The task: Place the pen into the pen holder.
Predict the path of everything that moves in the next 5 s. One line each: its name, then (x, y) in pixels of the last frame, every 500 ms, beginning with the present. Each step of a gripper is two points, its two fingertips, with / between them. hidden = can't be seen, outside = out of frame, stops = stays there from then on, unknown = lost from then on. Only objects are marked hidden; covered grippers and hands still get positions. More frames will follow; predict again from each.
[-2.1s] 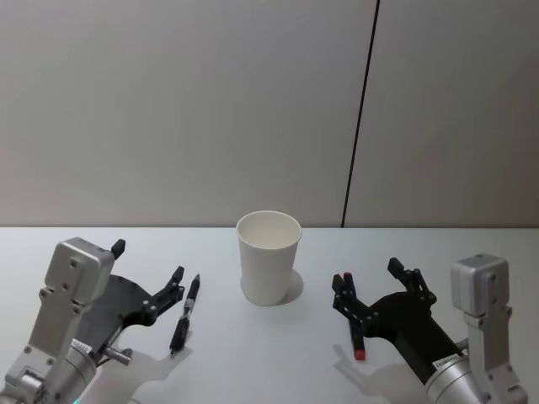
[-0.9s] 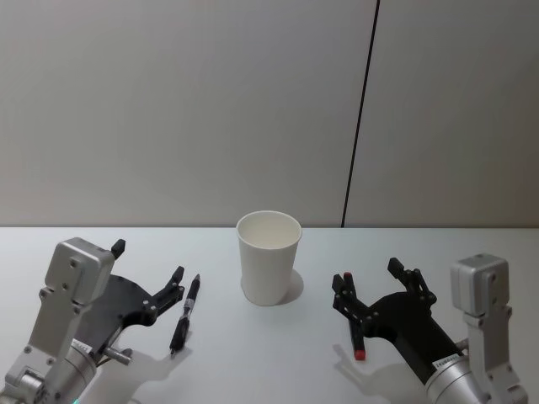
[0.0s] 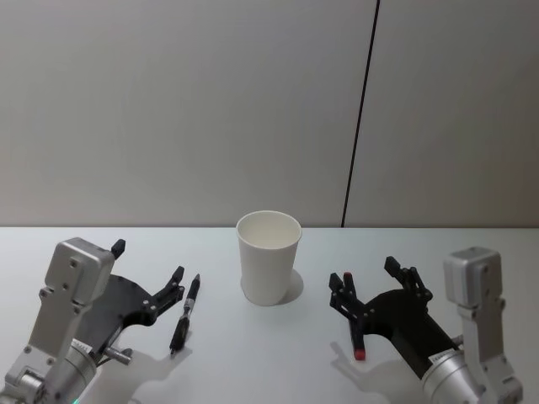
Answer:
robot's right gripper: (336, 276)/(390, 259) (336, 264)/(389, 251) (346, 249)/(399, 243) (348, 247)/(401, 242) (342, 260)/(395, 254) (335, 273)/(389, 266) (330, 285)/(382, 278) (321, 293)/(372, 286) (315, 294)/(366, 287) stops

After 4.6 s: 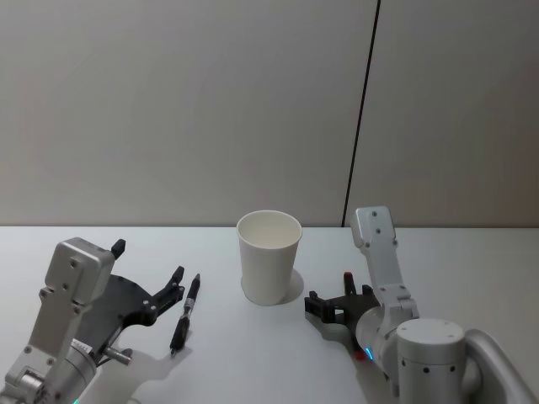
black marker with red ends: (354, 316) (354, 316) (354, 316) (354, 317) (353, 317) (351, 317) (349, 316) (349, 316) (347, 296) (344, 271) (349, 227)
robot's right gripper: (314, 294)/(364, 287) (314, 296)/(365, 288) (316, 297)/(366, 289) (324, 296)/(358, 291) (328, 296)/(355, 292) (332, 296)/(352, 293) (337, 296)/(347, 294) (337, 296)/(347, 294) (336, 294)/(346, 292) (331, 261)/(341, 260) (340, 210)/(350, 209)

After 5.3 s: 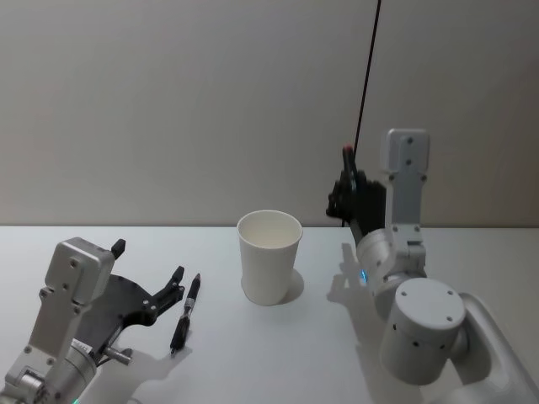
black marker with red ends: (355, 194) (324, 146) (294, 109) (276, 116) (275, 132) (270, 150) (265, 169) (265, 182) (268, 191) (271, 201) (276, 219)
robot's right gripper: (347, 177)/(358, 176) (341, 120)/(352, 120) (287, 84)/(299, 84) (269, 92)/(282, 92) (268, 112)/(280, 110) (263, 138)/(275, 136) (258, 152)/(269, 150) (254, 161)/(265, 159) (260, 173)/(271, 171) (262, 179)/(273, 177) (254, 180)/(282, 175)

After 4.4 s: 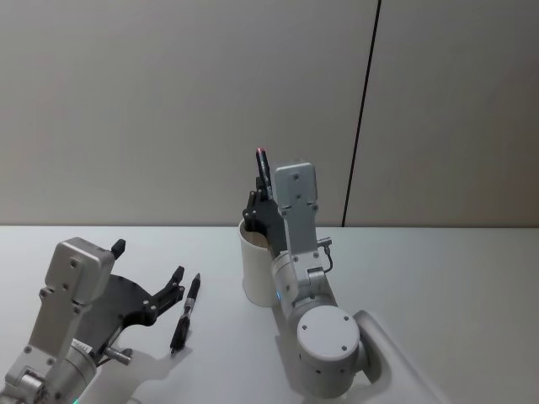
black marker with red ends: (270, 198) (275, 216) (280, 233) (283, 244) stops
robot's left gripper: (121, 241)/(177, 268) (121, 241)/(177, 268) (121, 241)/(177, 268) (121, 241)/(177, 268) (121, 241)/(177, 268) (121, 241)/(177, 268) (121, 241)/(177, 268) (121, 241)/(177, 268) (121, 241)/(177, 268) (121, 242)/(177, 270) (116, 262)/(171, 285)
robot's right gripper: (262, 178)/(273, 176) (256, 180)/(279, 176) (245, 181)/(291, 173) (263, 158)/(319, 150) (317, 160)/(371, 149) (341, 183)/(393, 169) (344, 208)/(397, 194) (343, 241)/(397, 225) (339, 273)/(393, 256) stops

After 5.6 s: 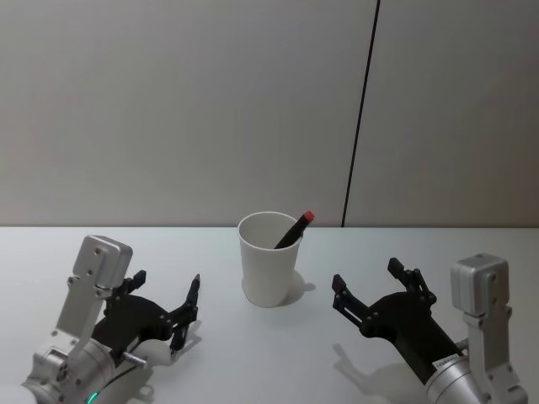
robot's left gripper: (141, 272)/(191, 293) (149, 282)/(197, 304) (150, 291)/(197, 314) (151, 294)/(198, 318) (151, 295)/(197, 318) (150, 297)/(197, 317) (150, 298)/(197, 317) (160, 301)/(187, 312) (168, 306)/(175, 309) (170, 307)/(172, 308) (167, 306)/(177, 311)

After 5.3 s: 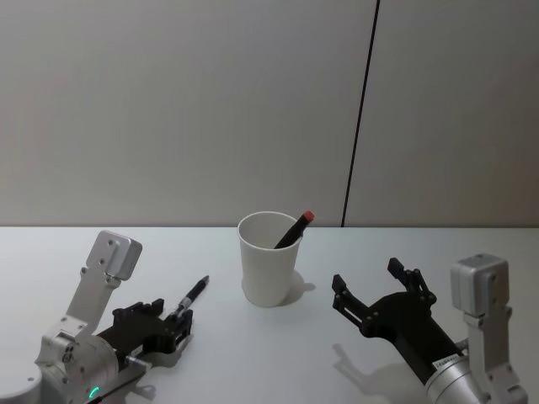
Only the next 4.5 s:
black ballpoint pen: (179, 311) (179, 311) (179, 311) (179, 311) (179, 311) (180, 311) (180, 310) (180, 310) (177, 303) (168, 283)
robot's left gripper: (162, 303)/(185, 312) (151, 299)/(195, 316) (151, 300)/(198, 317) (151, 302)/(198, 318) (159, 305)/(190, 316) (164, 307)/(185, 315) (165, 308)/(182, 314) (169, 311)/(177, 313) (168, 310)/(177, 313) (156, 287)/(165, 290)

